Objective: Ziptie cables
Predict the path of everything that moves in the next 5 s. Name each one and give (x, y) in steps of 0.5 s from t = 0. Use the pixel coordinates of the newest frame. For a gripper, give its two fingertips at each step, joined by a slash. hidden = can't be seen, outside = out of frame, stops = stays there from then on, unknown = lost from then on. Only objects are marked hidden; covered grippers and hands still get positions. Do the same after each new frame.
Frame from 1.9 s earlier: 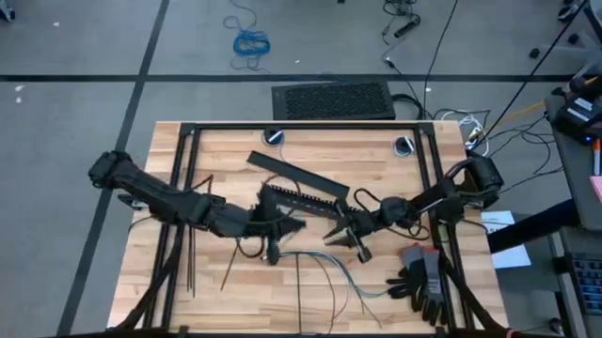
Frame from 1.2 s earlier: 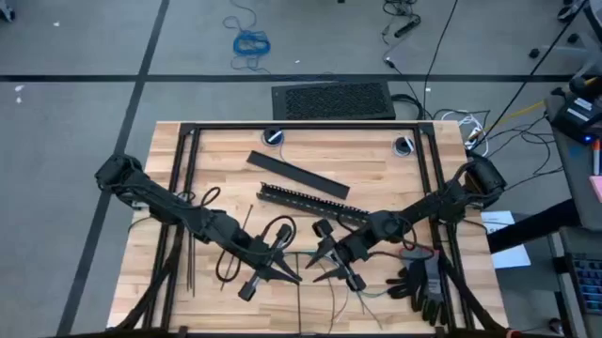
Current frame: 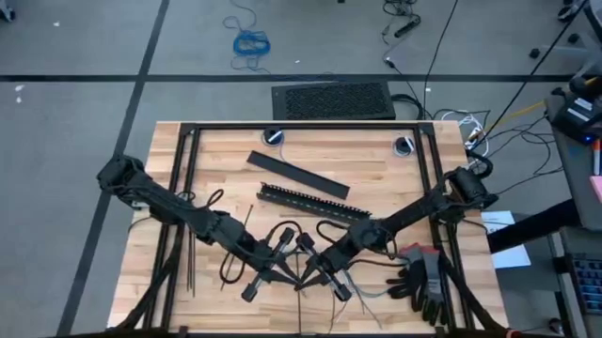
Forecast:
black zip tie: (298, 293) (298, 293) (298, 293) (298, 293) (298, 293) (298, 293) (296, 293) (283, 292) (273, 291) stops
black zip tie: (301, 287) (290, 271) (284, 256) (297, 244) (302, 240) (307, 236) (310, 237) (309, 260) (308, 278) stops
left gripper: (301, 283)/(299, 285) (296, 263)/(295, 269) (290, 248)/(290, 255) (278, 248)/(280, 255) (280, 249)/(281, 255) (281, 250)/(282, 255) (282, 250)/(283, 254) (280, 248)/(280, 253) (281, 246)/(281, 251) (292, 240)/(292, 249) (303, 235)/(303, 247)
right gripper: (294, 287)/(296, 290) (287, 267)/(288, 270) (285, 247)/(286, 250) (309, 228)/(309, 231) (311, 222)/(312, 225) (314, 217)/(316, 220) (315, 215)/(317, 218) (312, 231)/(314, 234) (309, 244)/(311, 247) stops

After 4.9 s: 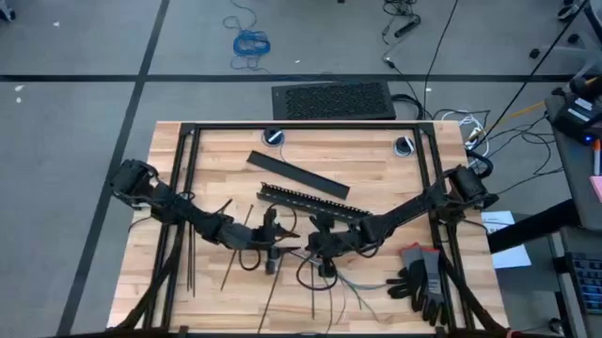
black zip tie: (312, 280) (312, 279) (312, 278) (311, 276) (310, 280) (306, 286) (312, 288) (321, 289) (320, 297) (319, 300) (319, 293)
left gripper: (301, 236)/(301, 248) (309, 234)/(309, 245) (309, 238)/(309, 243) (309, 240)/(309, 243) (309, 241)/(309, 244) (313, 244)/(313, 246) (315, 246)/(315, 249) (317, 248)/(317, 251) (316, 256)/(316, 259) (318, 260)/(318, 263) (323, 252)/(323, 255)
right gripper: (306, 247)/(308, 250) (303, 245)/(305, 248) (303, 245)/(305, 248) (304, 243)/(306, 249) (319, 263)/(319, 278) (326, 293)/(327, 306) (325, 300)/(327, 312) (323, 301)/(325, 313) (340, 314)/(343, 325) (331, 321)/(334, 333) (326, 309)/(329, 321)

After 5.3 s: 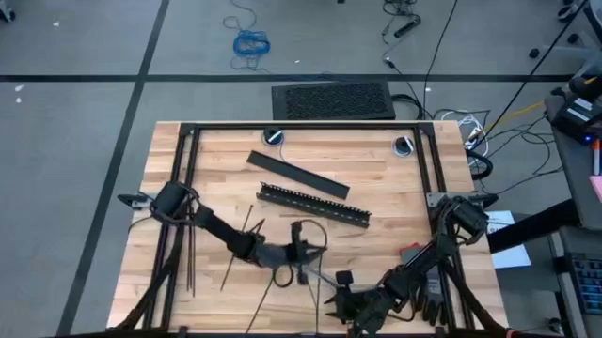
black zip tie: (319, 289) (318, 265) (312, 256) (299, 246) (283, 242) (285, 251) (287, 267) (293, 272) (298, 275) (306, 275) (309, 283)
left gripper: (326, 247)/(326, 250) (328, 230)/(328, 233) (322, 227)/(321, 230) (311, 223)/(310, 226) (308, 221)/(307, 224) (309, 223)/(309, 225) (290, 227)/(290, 230) (300, 242)/(300, 245) (304, 235)/(304, 238) (304, 235)/(304, 238) (304, 242)/(304, 245)
right gripper: (324, 302)/(325, 314) (324, 304)/(326, 315) (324, 303)/(326, 314) (324, 303)/(326, 314) (324, 302)/(325, 314) (324, 302)/(325, 314) (324, 302)/(325, 314) (319, 310)/(324, 321) (309, 294)/(310, 298) (310, 293)/(312, 295) (317, 295)/(319, 298)

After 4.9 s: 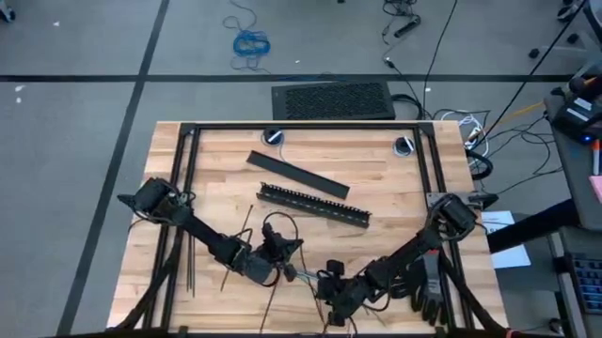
black zip tie: (271, 300) (276, 306) (277, 308) (277, 308) (277, 308) (277, 308) (277, 309) stops
black zip tie: (309, 281) (309, 294) (311, 300) (311, 300) (311, 299) (312, 299) (312, 303) (312, 309) stops
left gripper: (303, 239)/(303, 242) (308, 252)/(308, 255) (312, 257)/(312, 260) (313, 257)/(313, 260) (313, 257)/(313, 260) (314, 256)/(314, 259) (316, 261)/(316, 264) (317, 267)/(317, 270) stops
right gripper: (315, 295)/(317, 298) (326, 296)/(328, 300) (332, 297)/(334, 301) (329, 306)/(331, 311) (324, 313)/(325, 318) (328, 320)/(330, 324) (330, 325)/(331, 329) (331, 322)/(333, 326) outside outside outside

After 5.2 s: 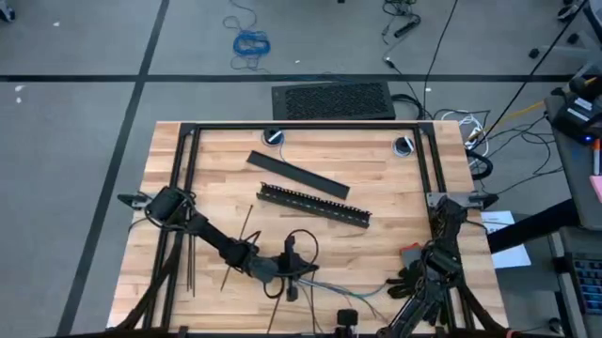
black zip tie: (313, 309) (313, 309) (313, 308) (314, 305) (315, 299) (316, 293) (317, 296) (317, 300) (318, 303) (320, 310) (323, 315)
left gripper: (319, 266)/(319, 269) (319, 266)/(319, 269) (319, 266)/(319, 269) (320, 262)/(320, 265) (321, 256)/(321, 259) (322, 250)/(322, 253) (321, 253)/(321, 256) (318, 257)/(318, 260) (317, 260)/(317, 263) (320, 268)/(320, 271) (326, 273)/(326, 276)
right gripper: outside outside (324, 317)/(325, 322) (327, 312)/(329, 316) (334, 303)/(336, 306) (340, 294)/(343, 297) (348, 289)/(353, 286) (350, 292)/(356, 283) (344, 307)/(346, 304) (343, 314)/(340, 326) outside

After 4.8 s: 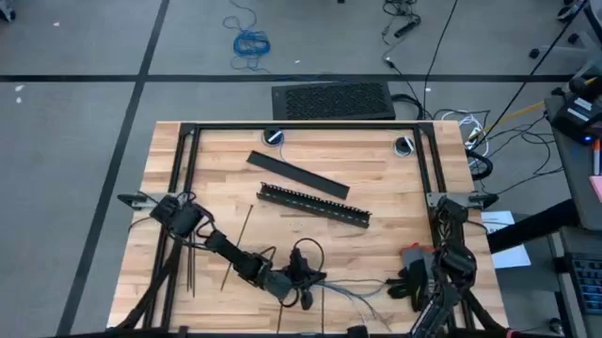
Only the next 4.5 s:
right gripper: outside outside outside outside outside outside outside (325, 317)/(326, 320) (323, 315)/(325, 318) (325, 303)/(327, 305)

